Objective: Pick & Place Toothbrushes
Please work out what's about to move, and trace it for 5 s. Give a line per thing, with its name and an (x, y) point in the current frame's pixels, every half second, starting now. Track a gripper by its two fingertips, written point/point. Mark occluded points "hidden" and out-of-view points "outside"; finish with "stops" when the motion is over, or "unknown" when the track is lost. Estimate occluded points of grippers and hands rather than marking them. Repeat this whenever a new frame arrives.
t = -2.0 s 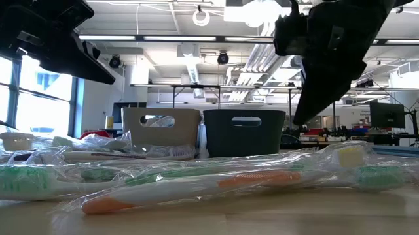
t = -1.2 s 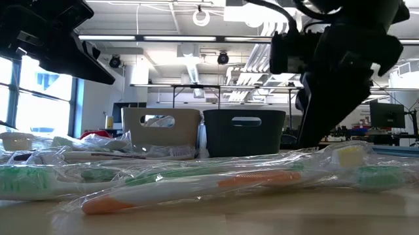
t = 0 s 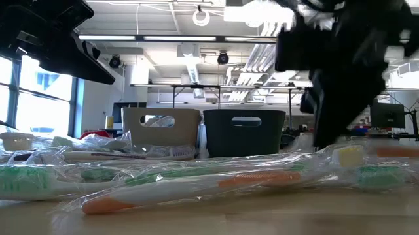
pink wrapped toothbrush: (362, 148) (336, 48) (305, 27) (273, 25) (232, 33) (213, 37) (213, 37) (213, 38) stops
robot's left gripper: (114, 80)/(113, 80) (114, 80)/(114, 80) (131, 66)/(131, 66) (163, 66)/(163, 66) (174, 46)/(174, 46) (186, 50)/(185, 47) (205, 50)/(205, 46) (213, 46)/(212, 42) (215, 42)/(215, 37) stops
robot's right gripper: (313, 149)/(312, 149) (282, 24)/(282, 25) outside (249, 2)/(249, 2) (216, 4)/(216, 5) outside/(200, 0) outside (200, 3)/(200, 3) (200, 6)/(200, 7) stops

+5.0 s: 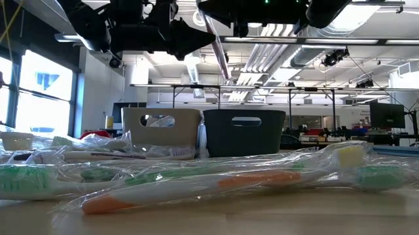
pink wrapped toothbrush: (215, 40) (215, 44) (195, 56) (181, 78) (182, 93) (180, 108) (178, 120) (178, 121) hidden hidden hidden
robot's left gripper: (216, 39)/(216, 39) (216, 41)/(216, 40) (198, 51)/(198, 50) (180, 78)/(180, 77) (183, 96)/(183, 96) (183, 110)/(183, 110) (182, 123)/(183, 123) (182, 122)/(186, 118) (183, 123)/(190, 115) (180, 125)/(188, 118) (182, 129)/(191, 123)
robot's right gripper: (200, 7)/(200, 8) (199, 5)/(201, 15) (228, 7)/(230, 18) (234, 31)/(236, 39) (232, 53)/(232, 53) (229, 62)/(229, 62) stops

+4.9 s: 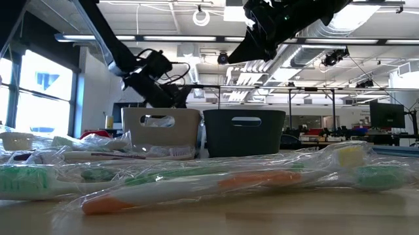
robot's left gripper: (183, 129)/(191, 123) (183, 128)/(192, 122) (184, 126)/(193, 120) (176, 104)/(182, 99) (174, 105)/(179, 100) (180, 101)/(186, 100) (196, 88)/(199, 87) (200, 85)/(200, 84) (201, 84)/(201, 84) (201, 87)/(201, 87) (193, 77)/(194, 77)
robot's right gripper: (228, 62)/(229, 62) (231, 65)/(231, 65) (236, 72)/(236, 72) (236, 72)/(236, 72) (235, 71)/(235, 71) (248, 58)/(248, 58) (283, 52)/(283, 52) (300, 69)/(300, 69) stops

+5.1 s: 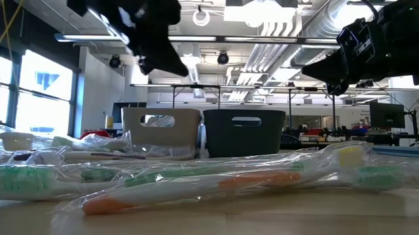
pink wrapped toothbrush: hidden hidden hidden hidden hidden hidden hidden hidden hidden (55, 146) (75, 121)
robot's left gripper: (187, 74)/(187, 74) (139, 78)/(139, 78) (111, 92)/(111, 92) (71, 117)/(71, 117) (75, 115)/(76, 115) (81, 117)/(81, 119) (68, 134)/(67, 138) (62, 150)/(61, 155) (56, 155)/(54, 158) (51, 153)/(50, 153) (59, 136)/(57, 136)
robot's right gripper: (302, 71)/(302, 71) (303, 74)/(303, 74) (303, 77)/(303, 77) (304, 81)/(304, 81) stops

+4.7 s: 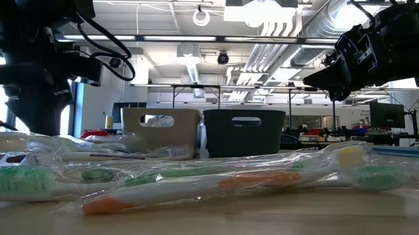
pink wrapped toothbrush: (59, 144) (83, 109) (108, 79) (140, 79) (175, 85) (185, 84) (191, 83) hidden hidden hidden hidden
robot's left gripper: (54, 148)/(53, 149) (64, 123)/(63, 123) (98, 88)/(97, 87) (134, 86)/(134, 86) (172, 91)/(173, 91) (186, 82)/(187, 82) (193, 101)/(194, 101) (185, 125)/(186, 125) (182, 128)/(183, 128) (178, 131)/(179, 131) (178, 131)/(181, 131)
robot's right gripper: (304, 82)/(304, 82) (304, 82)/(304, 82) (304, 82)/(304, 82) (303, 70)/(303, 70) (304, 79)/(304, 79) (303, 91)/(303, 91) stops

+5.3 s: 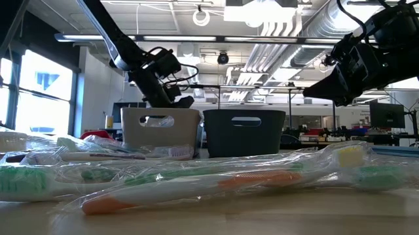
robot's left gripper: (175, 132)/(182, 131) (180, 128)/(188, 126) (185, 127)/(193, 125) (185, 127)/(193, 124) (186, 127)/(194, 124) (190, 108)/(197, 104) (184, 89)/(191, 85) (187, 72)/(189, 69) (173, 70)/(173, 66) (156, 60)/(156, 48) (156, 60)/(157, 49)

